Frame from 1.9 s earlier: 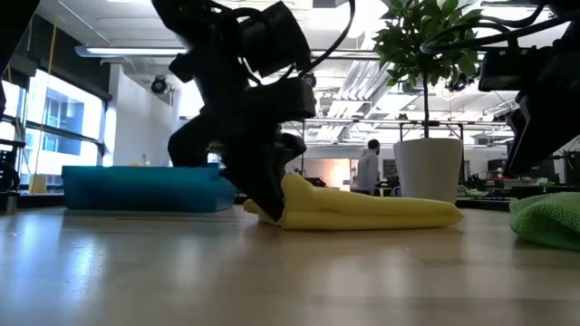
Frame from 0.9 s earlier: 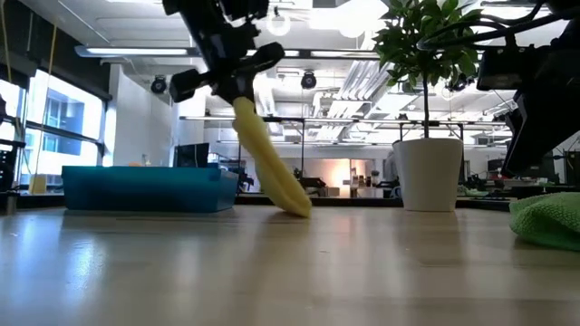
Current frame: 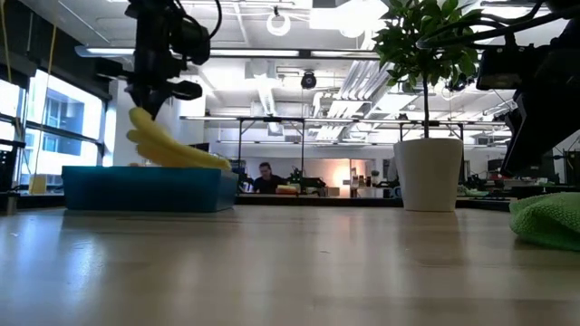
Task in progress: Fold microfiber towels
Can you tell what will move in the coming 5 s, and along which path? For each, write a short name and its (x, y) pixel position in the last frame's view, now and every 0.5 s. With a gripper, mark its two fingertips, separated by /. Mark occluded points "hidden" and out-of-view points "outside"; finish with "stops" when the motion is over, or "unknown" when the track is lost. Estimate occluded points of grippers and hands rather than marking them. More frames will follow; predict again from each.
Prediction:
yellow microfiber towel: (172, 152) (163, 161) (148, 164) (147, 168) stops
robot's left gripper: (147, 125)/(147, 125) (159, 129)/(153, 128) (160, 126)/(157, 125) (130, 123)/(130, 121) outside outside outside (12, 202)/(9, 202) (258, 94)/(258, 94) (310, 23)/(310, 23) (305, 65)/(305, 65)
robot's right gripper: (507, 171)/(503, 175) (507, 171)/(503, 175) (507, 171)/(503, 175) (507, 171)/(503, 175) (507, 171)/(503, 175) (507, 170)/(502, 175) (507, 170)/(502, 174) (506, 169)/(501, 174) (506, 169)/(501, 174) (504, 168)/(498, 172) (445, 121)/(446, 133)

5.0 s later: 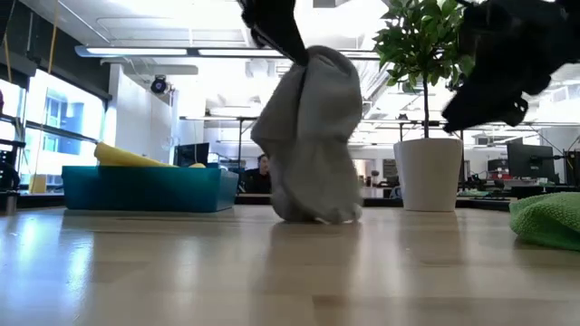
gray microfiber towel: (313, 136) (319, 135) (322, 128) (310, 134) (338, 126) (357, 116) (366, 128) (375, 140) (383, 141) (405, 135) (415, 134)
robot's left gripper: (304, 65)/(304, 65) (312, 63)/(312, 63) (320, 57)/(320, 56) (303, 70)/(303, 70) (323, 55)/(323, 55) (337, 45)/(337, 45) (296, 74)/(296, 74) (285, 82)/(284, 83) (303, 80)/(301, 79) (364, 53)/(360, 47) (377, 47)/(375, 43)
robot's right gripper: (442, 117)/(444, 129) (398, 81)/(401, 91) (368, 89)/(375, 102) (368, 74)/(367, 93) (363, 74)/(363, 91) (365, 86)/(366, 99) (371, 99)/(371, 99) (384, 72)/(384, 72) (392, 61)/(392, 61) (410, 27)/(410, 27) (422, 14)/(422, 14)

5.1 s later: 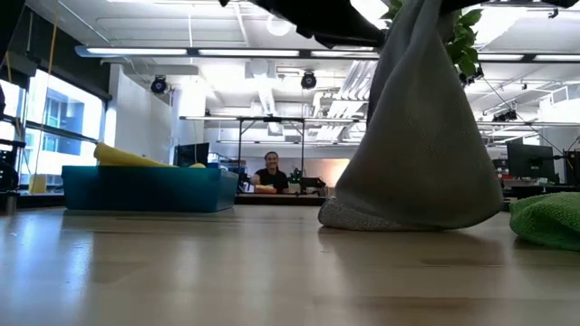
gray microfiber towel: (416, 134) (411, 127) (411, 132) (420, 132) (428, 132) (436, 131) (428, 118) (401, 98) (414, 101) (379, 123) (349, 131)
robot's left gripper: (378, 44)/(376, 39) (372, 53)/(370, 49) (377, 14)/(364, 1) (372, 46)/(365, 40) (377, 31)/(367, 22) outside (371, 10)/outside (367, 44)/(358, 32) (360, 89)/(353, 81) (327, 113)/(326, 113) (281, 109)/(281, 109)
robot's right gripper: (419, 15)/(419, 15) outside outside outside outside outside outside outside outside outside (378, 47)/(378, 47)

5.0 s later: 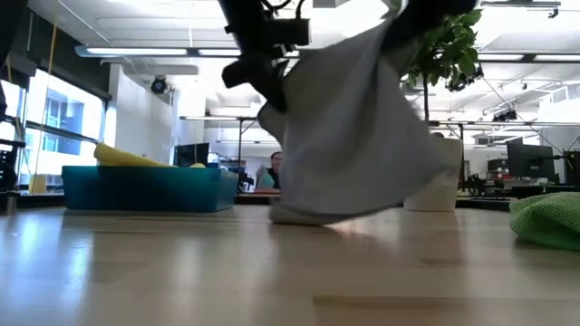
gray microfiber towel: (349, 131) (338, 156) (328, 181) (333, 193) (322, 197) (325, 203) (328, 208) (328, 218) (333, 213) (333, 216) (318, 217)
robot's left gripper: (281, 109)/(281, 109) (271, 101)/(271, 101) (243, 173)/(243, 173) (227, 189)/(227, 189) (208, 204)/(208, 204) (212, 203)/(212, 203) (208, 204)/(207, 204) (198, 202)/(183, 206) (220, 186)/(208, 193) (201, 179)/(188, 186) (212, 157)/(198, 162)
robot's right gripper: (378, 47)/(378, 47) (370, 79)/(370, 79) (405, 172)/(405, 172) (499, 124)/(483, 143) (367, 162)/(367, 160) (543, 174)/(533, 183) (408, 146)/(409, 145) (402, 211)/(405, 210) (374, 206)/(376, 202) (367, 191)/(369, 193) (398, 217)/(400, 215)

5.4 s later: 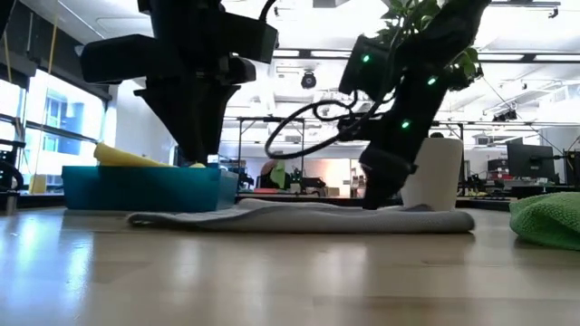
gray microfiber towel: (306, 218) (322, 215) (322, 215) (323, 215) (325, 216) (326, 217) (327, 219) (332, 223) (334, 227) (306, 227) (306, 227)
robot's left gripper: (214, 152)/(201, 157) (256, 163)/(246, 170) (276, 203)/(274, 209) (273, 208)/(271, 213) (272, 209)/(271, 214) (271, 210)/(271, 214) (269, 210)/(270, 214) (258, 218)/(258, 222) (247, 226)/(243, 229) (219, 179)/(208, 178) (162, 198)/(134, 199)
robot's right gripper: (371, 224)/(373, 221) (356, 200)/(358, 198) (377, 199)/(379, 199) (395, 204)/(396, 205) (368, 185)/(372, 184) (404, 215)/(407, 219) (478, 183)/(472, 195) (431, 208)/(433, 205) (408, 201)/(410, 197) (403, 165)/(404, 169) (477, 171)/(449, 192)

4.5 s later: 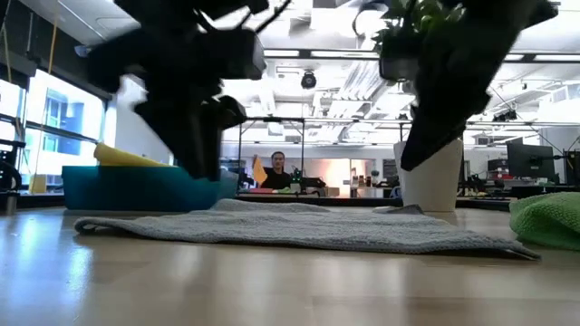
gray microfiber towel: (306, 227) (306, 227) (306, 227) (293, 225) (277, 204) (278, 203) (276, 206) (276, 208) (276, 209) (276, 211) (271, 215)
robot's left gripper: (219, 179)/(208, 178) (162, 198)/(134, 199) (135, 228)/(102, 234) (119, 233)/(117, 233) (95, 185)/(94, 185) (175, 170)/(174, 170) (194, 180)/(194, 180) (205, 180)/(203, 184) (206, 167)/(205, 176) (188, 195)/(180, 200) (166, 221)/(159, 221)
robot's right gripper: (403, 165)/(404, 169) (477, 171)/(449, 192) (526, 273)/(482, 258) (501, 263)/(493, 257) (487, 189)/(486, 189) (401, 171)/(401, 171) (376, 194)/(376, 194) (377, 196)/(375, 186) (367, 164)/(369, 159) (384, 210)/(387, 204) (408, 147)/(411, 143)

